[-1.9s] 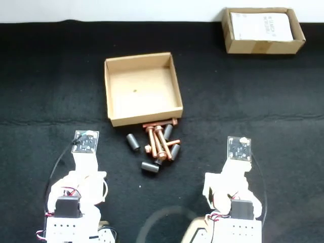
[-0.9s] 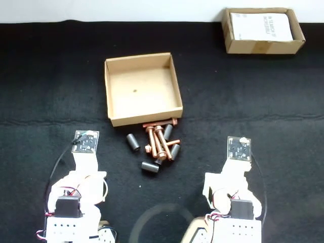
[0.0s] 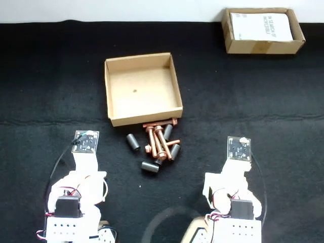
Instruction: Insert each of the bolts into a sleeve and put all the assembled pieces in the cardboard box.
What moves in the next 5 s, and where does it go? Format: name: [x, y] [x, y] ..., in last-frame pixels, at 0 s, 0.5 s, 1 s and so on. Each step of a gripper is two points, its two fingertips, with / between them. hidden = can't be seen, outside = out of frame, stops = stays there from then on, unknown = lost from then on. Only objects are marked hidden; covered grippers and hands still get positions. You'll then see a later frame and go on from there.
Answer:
left gripper: [89, 175]/[94, 175] [89, 175]/[94, 175] [86, 171]/[91, 171] [64, 149]/[69, 149] [57, 148]/[88, 139] [87, 151]/[115, 142] [89, 154]/[115, 146] [91, 157]/[115, 149] [93, 159]/[115, 153] [93, 158]/[115, 151] [93, 156]/[115, 150]
right gripper: [224, 181]/[229, 181] [224, 181]/[229, 181] [224, 181]/[229, 181] [224, 181]/[229, 181] [224, 181]/[229, 181] [224, 181]/[229, 181] [209, 169]/[218, 168] [193, 158]/[206, 156] [178, 146]/[195, 143] [175, 149]/[189, 146] [171, 151]/[184, 150]

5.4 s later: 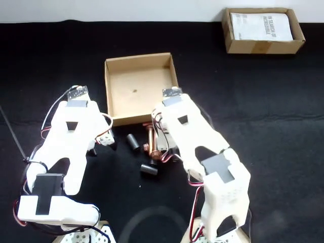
shallow open cardboard box: [144, 89] [144, 89] [144, 89] [144, 89] [144, 89] [143, 88] [142, 87] [140, 84] stops
copper bolt: hidden hidden hidden [161, 141] [162, 139] [163, 138] [163, 135] [162, 130] [163, 126] stops
copper bolt: [156, 144] [156, 144] [156, 144] [156, 144] [156, 143] [158, 142] [159, 140] [159, 136] stops
dark metal sleeve: hidden hidden hidden [169, 133] [169, 133] [170, 133] [172, 129] [176, 124] [178, 121] stops
left gripper: [93, 155]/[114, 148] [115, 145]/[137, 145] [137, 136]/[160, 141] [156, 130]/[179, 138] [155, 129]/[177, 134] [154, 128]/[173, 135] [154, 126]/[171, 135] [154, 124]/[171, 132] [157, 124]/[179, 132] [157, 124]/[183, 132] [153, 122]/[175, 130]
right gripper: [169, 153]/[180, 152] [195, 152]/[206, 152] [222, 150]/[232, 151] [237, 156]/[247, 157] stops

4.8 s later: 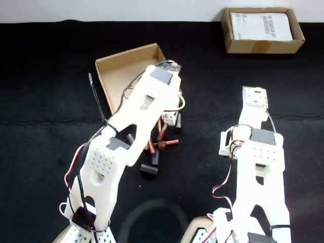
copper bolt: [165, 126] [165, 126] [162, 126] [159, 125] [158, 122] [156, 131] [156, 127] [155, 127] [154, 126] [157, 108] [150, 90]
copper bolt: [160, 134] [160, 134] [160, 134] [158, 133] [158, 132] [155, 139] [179, 142] stops
copper bolt: [148, 139] [148, 139] [148, 139] [147, 138] [147, 138] [145, 145] stops
copper bolt: [161, 144] [161, 144] [161, 144] [159, 143] [158, 143] [156, 151] stops
dark metal sleeve: [149, 170] [149, 170] [149, 170] [149, 170] [149, 170] [146, 179] [145, 185] stops
dark metal sleeve: [155, 157] [155, 157] [155, 157] [154, 157] [154, 157] [151, 164] stops
left gripper: [153, 123]/[174, 130] [153, 120]/[177, 129] [154, 121]/[169, 127] [158, 123]/[166, 127] [157, 118]/[164, 122] [156, 125]/[163, 128] [153, 122]/[180, 131] [145, 120]/[165, 129] [152, 122]/[159, 126] [155, 105]/[163, 109] [147, 85]/[155, 88]
right gripper: [235, 156]/[245, 158] [237, 156]/[247, 158] [241, 156]/[251, 158] [241, 156]/[251, 158] [241, 156]/[251, 158] [240, 156]/[251, 157] [240, 156]/[251, 157] [240, 155]/[251, 157] [240, 155]/[251, 157] [231, 151]/[241, 152] [214, 123]/[225, 123]

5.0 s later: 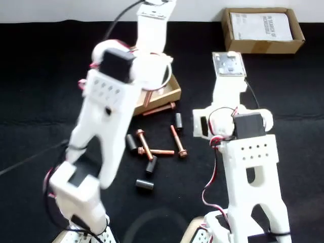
copper bolt: [150, 90] [138, 93] [126, 97] [123, 80] [157, 81] [162, 92] [163, 95] [164, 99] [165, 115] [167, 127] [170, 130]
dark metal sleeve: hidden hidden [159, 134] [154, 130] [157, 127] hidden hidden hidden hidden hidden [170, 132]
left gripper: [147, 85]/[155, 88] [135, 90]/[144, 92] [123, 94]/[133, 97] [118, 76]/[131, 77] [154, 76]/[165, 78] [158, 89]/[169, 91] [159, 91]/[170, 93] [160, 96]/[171, 98] [159, 111]/[172, 115] [155, 127]/[174, 137] [148, 138]/[176, 157]
right gripper: [214, 123]/[225, 123] [186, 128]/[198, 127] [157, 134]/[171, 131] [145, 130]/[159, 126] [149, 130]/[161, 123] [158, 127]/[170, 118] [159, 127]/[170, 120] [160, 128]/[172, 120] [161, 131]/[174, 125] [161, 131]/[174, 127] [160, 129]/[175, 126]

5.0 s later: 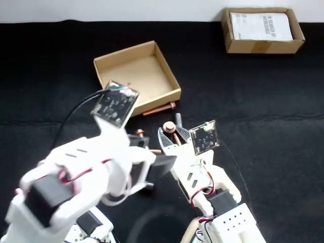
copper bolt: [170, 130] [175, 123] [157, 83] hidden hidden hidden [131, 102] [130, 106] stops
dark metal sleeve: [170, 132] [175, 125] hidden hidden hidden hidden [139, 102] [139, 104] stops
left gripper: [148, 138]/[176, 157] [92, 123]/[98, 125] [44, 112]/[49, 112] [41, 126]/[47, 126] [38, 140]/[45, 140] [47, 145]/[53, 145] [57, 151]/[62, 149] [61, 153]/[66, 151] [61, 153]/[66, 151] [61, 153]/[66, 151] [63, 154]/[69, 152]
right gripper: [160, 129]/[175, 126] [165, 122]/[180, 120] [151, 87]/[163, 82] [145, 94]/[152, 87] [139, 101]/[140, 92] [150, 110]/[158, 101] [161, 118]/[176, 110] [170, 126]/[187, 119] [172, 128]/[185, 122] [179, 111]/[190, 107] [202, 79]/[213, 77]

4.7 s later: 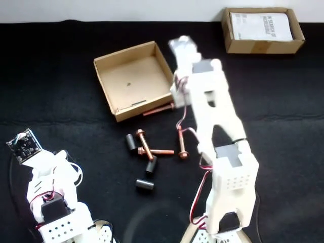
left gripper: [61, 153]/[66, 151] [65, 154]/[71, 152] [67, 159]/[73, 157] [67, 159]/[73, 157] [68, 159]/[74, 157] [68, 159]/[74, 157] [70, 161]/[75, 159] [84, 160]/[88, 161] [116, 152]/[117, 158] [147, 143]/[146, 156] [166, 137]/[163, 154]
right gripper: [183, 100]/[194, 97] [215, 64]/[226, 63] [204, 127]/[214, 122] [197, 144]/[207, 139] [200, 144]/[209, 139] [203, 144]/[212, 139] [211, 132]/[221, 127] [232, 127]/[242, 123] [256, 157]/[266, 156] [281, 188]/[291, 189] [296, 206]/[306, 209]

